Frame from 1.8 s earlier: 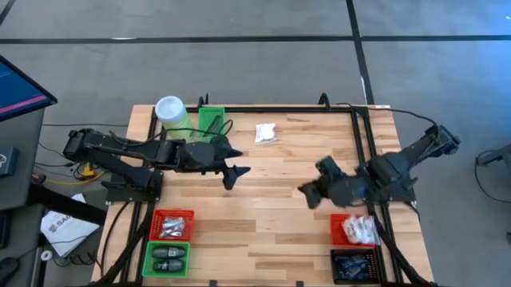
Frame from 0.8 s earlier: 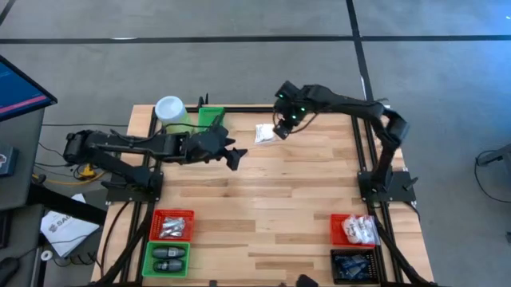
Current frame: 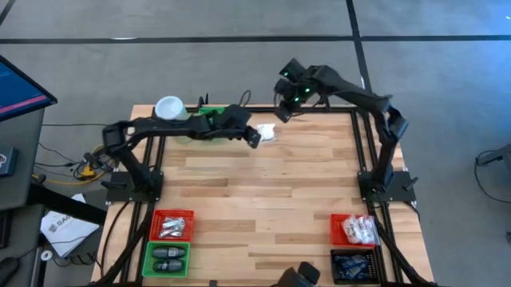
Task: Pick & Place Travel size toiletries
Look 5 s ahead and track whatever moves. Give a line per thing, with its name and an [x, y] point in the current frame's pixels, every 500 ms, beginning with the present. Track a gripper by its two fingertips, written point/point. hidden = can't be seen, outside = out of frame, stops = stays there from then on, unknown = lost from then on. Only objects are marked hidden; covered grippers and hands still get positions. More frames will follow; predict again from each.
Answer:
clear bag of white toiletries: [265, 133] [265, 133] [265, 133] [265, 136] [264, 146] [265, 164] [266, 170] stops
robot's left gripper: [256, 131]/[256, 131] [267, 125]/[267, 125] [266, 133]/[266, 133] [262, 143]/[262, 143] [259, 155]/[259, 155] [259, 173]/[259, 173] [259, 163]/[259, 163] [256, 150]/[256, 151] [257, 152]/[257, 152] [258, 147]/[258, 147] [259, 147]/[259, 147]
robot's right gripper: [279, 113]/[279, 113] [287, 100]/[287, 100] [297, 100]/[297, 100] [299, 99]/[299, 99] [298, 101]/[298, 101] [302, 107]/[302, 107] [301, 115]/[301, 115] [296, 126]/[296, 126] [302, 131]/[302, 131] [300, 131]/[300, 131] [297, 142]/[297, 142]

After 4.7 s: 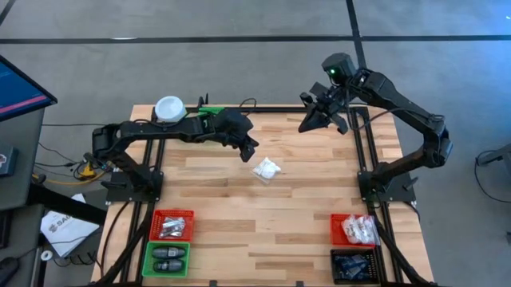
robot's left gripper: [258, 145]/[258, 145] [259, 150]/[259, 150] [262, 159]/[262, 159] [272, 171]/[272, 171] [267, 161]/[267, 161] [244, 163]/[247, 164] [242, 167]/[249, 169] [245, 173]/[246, 173] [250, 179]/[250, 179] [251, 184]/[251, 184] [244, 175]/[244, 175]
robot's right gripper: [299, 132]/[299, 132] [293, 146]/[293, 146] [290, 151]/[290, 151] [288, 154]/[288, 154] [284, 153]/[284, 153] [267, 172]/[267, 172] [266, 175]/[266, 175] [272, 180]/[272, 180] [275, 179]/[275, 179] [270, 174]/[270, 174] [271, 171]/[271, 171]

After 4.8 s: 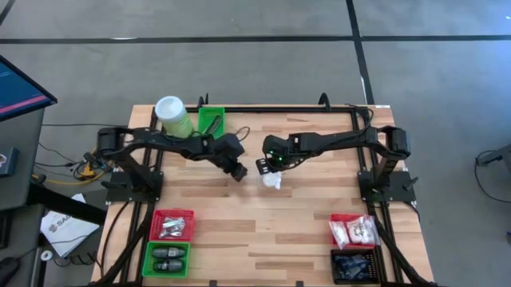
clear bag of white toiletries: [270, 179] [270, 179] [270, 179] [269, 183] [268, 189] [268, 191] stops
robot's left gripper: [247, 174]/[247, 175] [235, 172]/[235, 172] [232, 173]/[232, 173] [233, 172]/[233, 173] [237, 181]/[237, 181] [245, 194]/[247, 195] [251, 194]/[255, 195] [250, 193]/[255, 195] [255, 194]/[261, 196] [259, 193]/[265, 195] [259, 192]/[263, 193]
robot's right gripper: [268, 170]/[268, 170] [267, 170]/[268, 169] [269, 178]/[273, 170] [268, 182]/[269, 181] [265, 192]/[265, 191] [266, 194]/[267, 192] [271, 198]/[274, 194] stops

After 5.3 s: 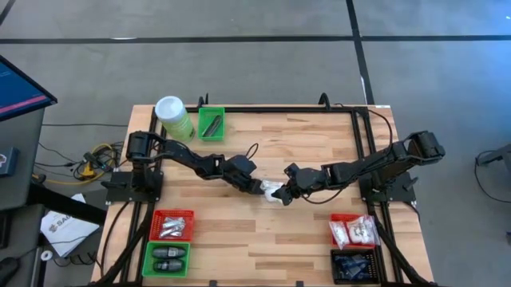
clear bag of white toiletries: [271, 191] [271, 191] [263, 195] [256, 199] [248, 195] [245, 192] [244, 191] [244, 191] [244, 185] [247, 181] [249, 179]
robot's left gripper: [260, 192]/[262, 193] [260, 192]/[261, 192] [256, 194]/[256, 194] [252, 201]/[252, 201] [245, 193]/[245, 193] [239, 195]/[239, 195] [241, 192]/[241, 192] [240, 191]/[240, 191] [241, 182]/[241, 182] [241, 174]/[241, 174] [242, 167]/[242, 167]
robot's right gripper: [271, 195]/[275, 193] [271, 195]/[275, 193] [269, 196]/[271, 193] [263, 186]/[265, 184] [263, 178]/[263, 175] [259, 168]/[258, 164] [258, 173]/[256, 170] [255, 173]/[251, 166] [256, 179]/[250, 169] stops

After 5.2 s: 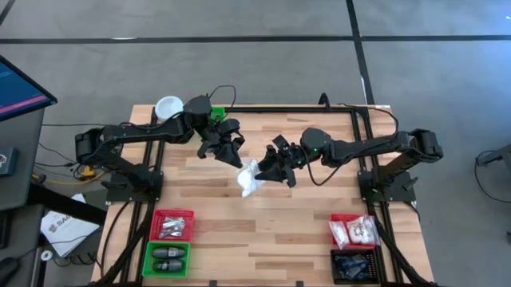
clear bag of white toiletries: [250, 179] [249, 178] [249, 178] [251, 182] [256, 186] [256, 184] [253, 187] [268, 184] [292, 201] [308, 218] [314, 224]
robot's left gripper: [242, 167]/[242, 167] [241, 167]/[241, 167] [241, 159]/[240, 159] [237, 149]/[232, 152] [242, 145]/[240, 148] [244, 143]/[242, 144] [240, 152]/[240, 152] [242, 159]/[242, 159] [252, 177]/[252, 177] [265, 189]/[265, 189] [292, 204]/[292, 206]
robot's right gripper: [254, 177]/[251, 171] [253, 173]/[252, 171] [253, 173]/[252, 172] [253, 175]/[253, 174] [259, 182]/[258, 182] [260, 179]/[259, 178] [256, 181]/[256, 181] [269, 179]/[269, 179] [293, 195]/[293, 194] [310, 215]/[310, 214] [317, 220]/[317, 219]

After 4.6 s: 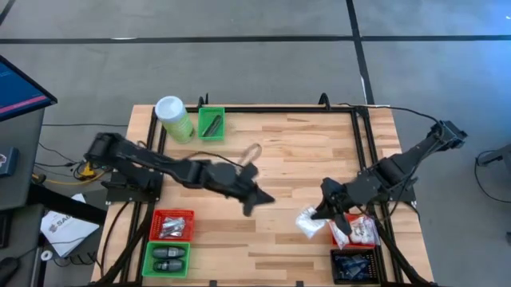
clear bag of white toiletries: [311, 222] [315, 224] [312, 209] [309, 198] [308, 195] [307, 192] [305, 195] [304, 199] [296, 196] [288, 176] [283, 152]
robot's left gripper: [273, 199]/[273, 199] [292, 205]/[293, 209] [291, 197]/[295, 206] [294, 190]/[296, 200] [294, 185]/[297, 195] [296, 187]/[297, 192] [297, 189]/[297, 190] [296, 197]/[296, 197] [290, 199]/[290, 199] [280, 180]/[280, 180] [276, 155]/[276, 155]
robot's right gripper: [311, 217]/[311, 217] [317, 220]/[317, 219] [312, 209]/[312, 208] [315, 194]/[315, 193] [312, 188]/[312, 187] [312, 188]/[312, 187] [312, 188]/[312, 187] [316, 187]/[315, 182] [326, 175]/[324, 175] [322, 178]/[325, 182] [307, 150]/[309, 160]

